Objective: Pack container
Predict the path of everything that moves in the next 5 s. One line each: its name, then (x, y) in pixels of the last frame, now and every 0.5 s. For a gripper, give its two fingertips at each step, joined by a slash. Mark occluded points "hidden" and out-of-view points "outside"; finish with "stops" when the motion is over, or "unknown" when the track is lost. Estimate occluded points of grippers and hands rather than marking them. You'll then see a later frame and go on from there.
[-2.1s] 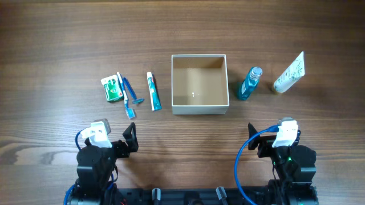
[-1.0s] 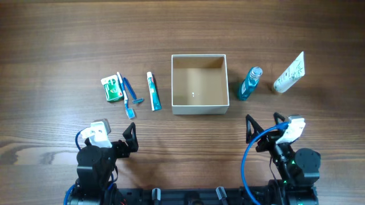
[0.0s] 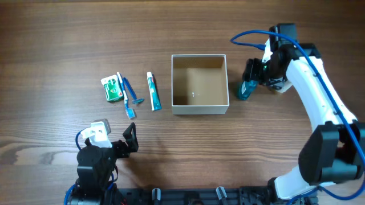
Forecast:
blue mouthwash bottle: (250, 84) (245, 74) (217, 76) (220, 69) stops
white lotion tube: (290, 75) hidden (290, 75) (290, 75) (287, 75) (265, 76) (226, 84) (217, 83) stops
robot's left gripper: (107, 128)/(133, 125) (107, 128)/(133, 125) (107, 128)/(133, 125) (107, 128)/(133, 125) (107, 128)/(133, 125) (107, 128)/(133, 125) (107, 128)/(133, 125) (106, 126)/(132, 123) (95, 119)/(123, 108) (92, 93)/(117, 83) (96, 92)/(117, 87)
robot's right gripper: (245, 79)/(263, 84) (246, 73)/(255, 73) (216, 71)/(225, 70) (240, 48)/(273, 49) (286, 71)/(294, 73) (270, 86)/(272, 86) (221, 79)/(228, 78) (288, 65)/(322, 80) (291, 64)/(317, 83) stops

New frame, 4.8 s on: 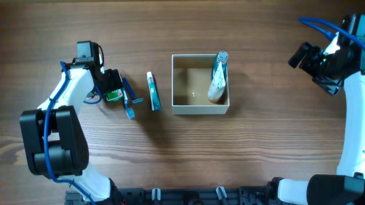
green soap packet: (112, 88) (116, 84) (159, 60) (181, 78) (190, 86) stops
blue and white toothbrush: (125, 96) (125, 96) (125, 96) (125, 96) (125, 96) (128, 96) (128, 96) (126, 97) (124, 98) (167, 77) (192, 77)
robot's left gripper: (97, 91)/(118, 85) (102, 95)/(112, 92) (173, 55)/(187, 57) (185, 80)/(203, 82) (105, 87)/(126, 81) (110, 104)/(126, 99) (110, 94)/(128, 88) (110, 100)/(124, 95) (119, 101)/(125, 98) (130, 77)/(130, 77) (194, 69)/(196, 69)

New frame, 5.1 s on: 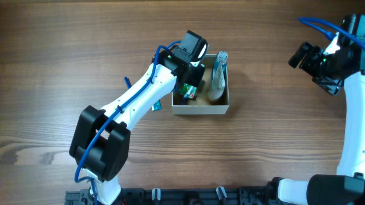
blue and white toothbrush: (192, 84) (201, 87) stops
blue razor: (132, 92) (132, 92) (132, 92) (136, 87) (167, 89) (197, 91) (204, 92) stops
teal toothpaste tube: (153, 92) (153, 92) (153, 92) (153, 92) (153, 92) (153, 92) (165, 89) (179, 85) (188, 82) stops
robot's left gripper: (190, 72)/(197, 75) (128, 71)/(152, 68) (128, 92)/(138, 88) (136, 84)/(136, 84) (185, 65)/(201, 73) (140, 81)/(155, 78) (150, 89)/(151, 89) (193, 64)/(194, 64) (109, 67)/(143, 64) (88, 70)/(122, 62) (88, 71)/(121, 62)
robot's right gripper: (291, 63)/(317, 82) (291, 63)/(317, 82) (291, 63)/(317, 82) (291, 63)/(317, 82) (291, 63)/(317, 82) (291, 63)/(317, 82) (291, 63)/(317, 82) (291, 63)/(317, 82) (291, 63)/(317, 82) (280, 59)/(310, 74) (250, 119)/(281, 113)

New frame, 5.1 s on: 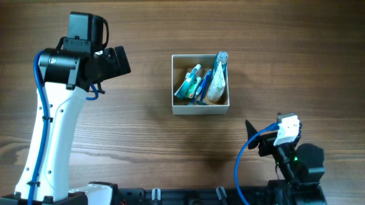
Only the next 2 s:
robot's left gripper: (88, 71)/(121, 62) (88, 71)/(121, 62) (75, 88)/(109, 78) (93, 123)/(121, 117) (93, 123)/(121, 117)

